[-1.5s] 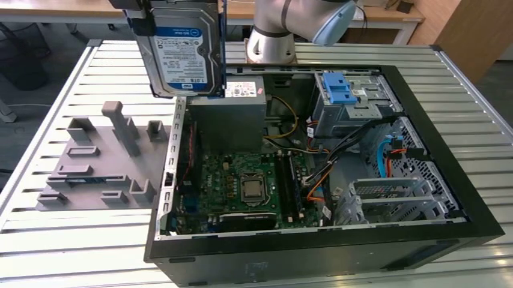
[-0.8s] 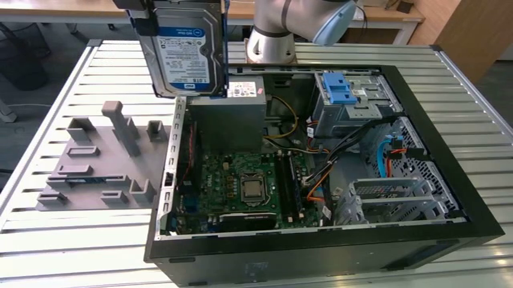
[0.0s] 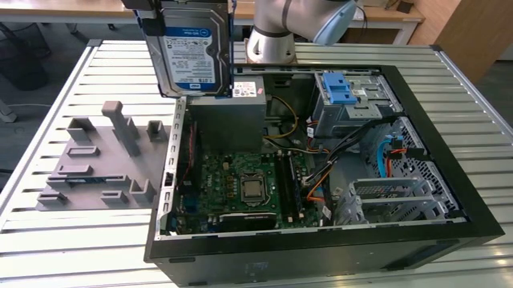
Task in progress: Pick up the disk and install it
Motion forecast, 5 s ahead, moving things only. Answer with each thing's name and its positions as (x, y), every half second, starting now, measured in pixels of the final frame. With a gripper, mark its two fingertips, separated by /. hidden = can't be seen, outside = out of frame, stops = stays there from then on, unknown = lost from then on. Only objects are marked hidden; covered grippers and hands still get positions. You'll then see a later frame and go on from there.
hard drive in blue caddy: (191, 50) (195, 50) (200, 50) (205, 50) (210, 50) (216, 50) (222, 50) (228, 50) (230, 50) stops
gripper: (163, 24)/(159, 36) (168, 24)/(164, 36) (172, 24)/(169, 36) (176, 24)/(173, 36) (182, 24)/(179, 36) (188, 24)/(185, 36) (194, 24)/(192, 36) (200, 24)/(198, 36) (205, 24)/(203, 36) stops

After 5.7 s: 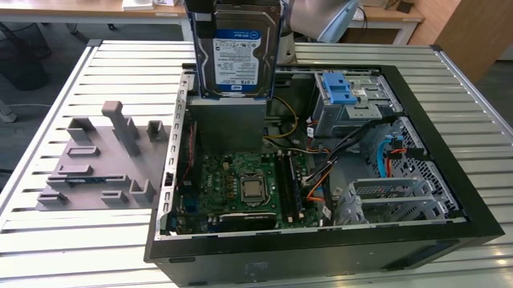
hard drive in blue caddy: (238, 50) (241, 51) (245, 51) (250, 51) (256, 52) (260, 53) (264, 54) (269, 55) (275, 56) (279, 58) (282, 59)
gripper: (209, 26)/(208, 38) (214, 26)/(213, 38) (219, 26)/(218, 38) (224, 26)/(223, 38) (228, 27)/(228, 39) (232, 28)/(232, 40) (236, 30)/(236, 42) (241, 31)/(241, 43) (246, 32)/(246, 45) (251, 33)/(252, 46) (254, 35)/(254, 48)

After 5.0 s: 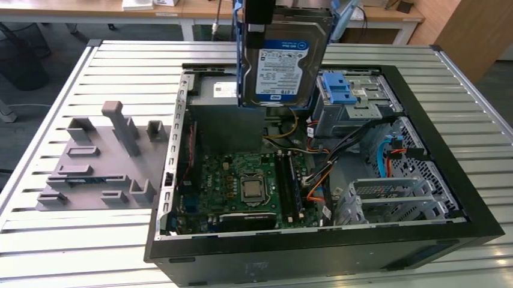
gripper: (254, 35)/(254, 48) (256, 36)/(256, 49) (256, 36)/(257, 49) (256, 36)/(257, 49) (256, 36)/(257, 49) (256, 36)/(257, 49) (259, 37)/(259, 49) (259, 40)/(260, 53) stops

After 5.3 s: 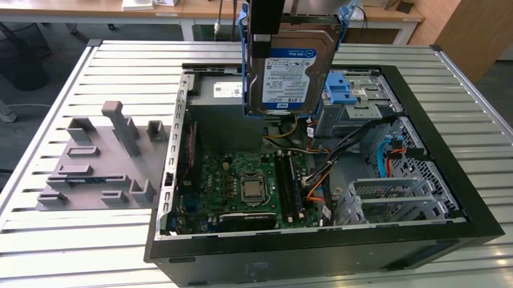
hard drive in blue caddy: (289, 68) (289, 70) (290, 72) (290, 73) (291, 74) (291, 75) (291, 77) (292, 79) (296, 81) (300, 82) (305, 83)
gripper: (260, 43)/(261, 57) (259, 44)/(260, 57) (260, 45)/(261, 59) (260, 48)/(261, 62) (260, 49)/(261, 63) (260, 49)/(261, 63) (261, 50)/(262, 65) (261, 53)/(262, 68) (262, 54)/(263, 69) (271, 54)/(272, 69) (275, 56)/(276, 71)

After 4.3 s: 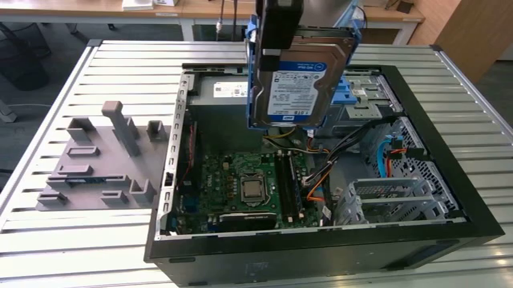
hard drive in blue caddy: (298, 82) (303, 83) (306, 85) (307, 88) (308, 92) (309, 96) (311, 98) (316, 99) (321, 100) (322, 103) (323, 106)
gripper: (267, 54)/(269, 69) (274, 55)/(276, 70) (275, 58)/(277, 73) (276, 61)/(278, 77) (276, 64)/(278, 80) (277, 68)/(279, 84) (278, 69)/(280, 86) (282, 70)/(285, 87) (288, 71)/(290, 88) (289, 73)/(292, 90) (290, 76)/(293, 93)

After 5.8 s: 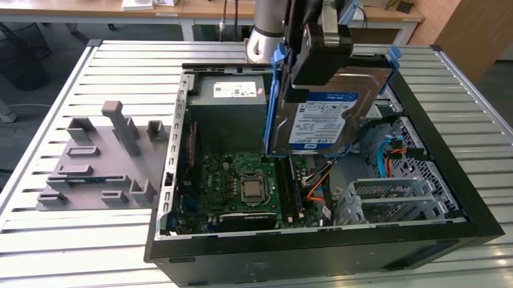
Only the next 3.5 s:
hard drive in blue caddy: (325, 110) (327, 114) (331, 116) (336, 117) (341, 118) (345, 120) (349, 121) (352, 122)
gripper: (292, 81)/(295, 99) (293, 85)/(296, 103) (296, 87)/(299, 106) (301, 88)/(305, 107) (307, 89)/(311, 108) (311, 90)/(315, 110) (315, 92)/(319, 112) (318, 94)/(323, 114)

